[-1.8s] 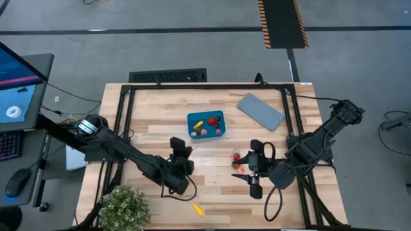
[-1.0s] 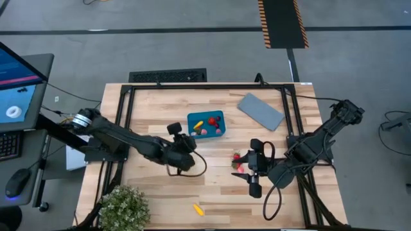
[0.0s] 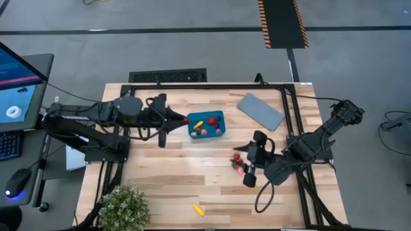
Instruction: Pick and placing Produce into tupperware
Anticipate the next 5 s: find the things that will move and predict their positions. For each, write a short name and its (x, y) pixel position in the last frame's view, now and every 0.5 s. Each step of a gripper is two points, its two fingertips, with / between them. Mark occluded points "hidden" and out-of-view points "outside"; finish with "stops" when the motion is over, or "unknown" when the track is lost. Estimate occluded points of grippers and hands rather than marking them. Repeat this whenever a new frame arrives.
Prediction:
dark red berry: (186, 119) (184, 121) (185, 120) (189, 118) (192, 121) hidden hidden hidden (192, 129) stops
robot's left gripper: (189, 119)/(189, 122) (185, 120)/(185, 123) (188, 113)/(189, 115) (192, 114)/(192, 116) (194, 117)/(195, 118) (196, 118)/(198, 121) (198, 120)/(201, 124) (198, 132)/(201, 138) (196, 144)/(198, 151) (194, 149)/(196, 156) (194, 150)/(195, 158)
robot's right gripper: (230, 160)/(233, 149) (241, 134)/(246, 125) (262, 122)/(264, 115) (260, 126)/(263, 119) (260, 126)/(262, 119) (257, 130)/(260, 122) (256, 131)/(258, 124) (250, 148)/(253, 141) (244, 166)/(246, 159) (242, 173)/(245, 167) (237, 173)/(240, 167)

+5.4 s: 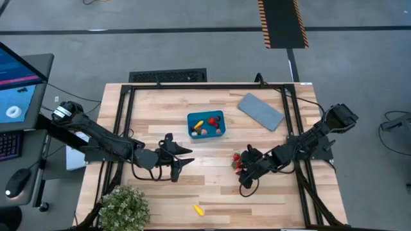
pink strawberry: (239, 171) (239, 171) (235, 173) (227, 161) (221, 148) (219, 146) (220, 146) (221, 136) (218, 126) (213, 121) (209, 121)
robot's left gripper: (193, 152)/(195, 159) (193, 152)/(195, 159) (193, 152)/(195, 159) (193, 152)/(195, 159) (193, 151)/(195, 158) (193, 151)/(195, 158) (193, 151)/(195, 158) (193, 151)/(194, 158) (192, 148)/(194, 155) (187, 145)/(189, 152) (183, 150)/(184, 158)
robot's right gripper: (236, 173)/(239, 167) (237, 176)/(240, 170) (234, 176)/(235, 172) (223, 170)/(225, 167) (217, 147)/(218, 146) (217, 151)/(217, 148) (218, 150)/(218, 145) (223, 138)/(224, 133) (222, 129)/(223, 124) (212, 126)/(214, 121) (208, 125)/(210, 121)

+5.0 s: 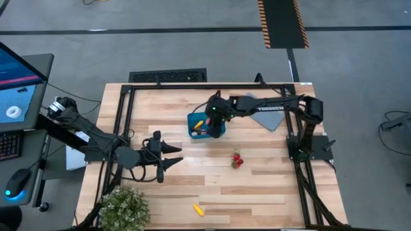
robot's left gripper: (183, 150)/(184, 158) (182, 150)/(183, 158) (179, 163)/(179, 171) (183, 182)/(181, 190) (190, 198)/(187, 205) (197, 204)/(193, 211) (200, 208)/(195, 214) (200, 207)/(197, 212) (198, 211)/(197, 212) (202, 202)/(202, 202) (206, 186)/(206, 186)
robot's right gripper: (208, 125)/(210, 121) (207, 124)/(210, 116) (205, 146)/(207, 134) (218, 161)/(220, 147) (223, 172)/(225, 158) (225, 175)/(227, 161) (225, 176)/(227, 162) stops

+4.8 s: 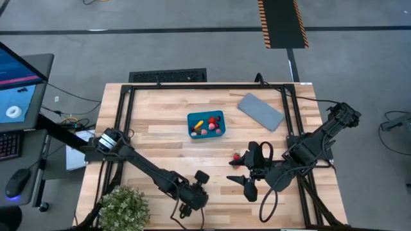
yellow baby corn: hidden hidden (198, 150) (201, 141) (204, 126) (204, 117) (196, 117) hidden hidden (202, 119) (205, 126)
robot's left gripper: (205, 196)/(205, 196) (206, 172)/(206, 172) (200, 157)/(200, 157) (202, 139)/(202, 139) (206, 114)/(206, 114) (204, 118)/(204, 118) (197, 117)/(197, 117) (192, 116)/(192, 116) (199, 118)/(199, 118) (201, 118)/(201, 119) (201, 119)/(202, 123)
robot's right gripper: (227, 177)/(230, 163) (234, 165)/(239, 152) (258, 143)/(264, 132) (270, 131)/(273, 123) (267, 136)/(270, 128) (266, 142)/(268, 132) stops

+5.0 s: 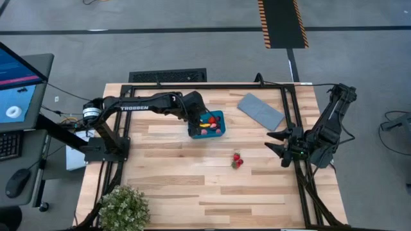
robot's left gripper: (201, 119)/(202, 123) (209, 141)/(209, 145) (199, 145)/(199, 150) (175, 141)/(175, 146) (173, 143)/(173, 148) stops
robot's right gripper: (265, 143)/(267, 134) (256, 151)/(259, 141) (244, 154)/(247, 144) (238, 156)/(241, 145) (235, 160)/(238, 149) (238, 170)/(241, 159) (236, 171)/(238, 160) (233, 172)/(235, 161) (233, 172)/(235, 166) (234, 170)/(234, 168) (230, 169)/(230, 169)

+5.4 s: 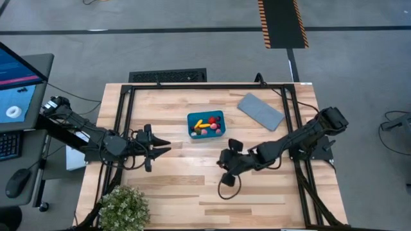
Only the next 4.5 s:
red strawberry: (222, 165) (214, 148) (212, 137) (212, 139) (220, 145) (227, 135) (227, 127) (215, 122) (202, 124) (198, 125)
robot's right gripper: (218, 163)/(218, 163) (209, 144)/(209, 144) (210, 131)/(210, 131) (209, 136)/(209, 136) (215, 147)/(215, 147) (223, 134)/(223, 134) (226, 128)/(226, 127) (213, 123)/(213, 122) (201, 121)/(202, 120) (197, 121)/(198, 117)

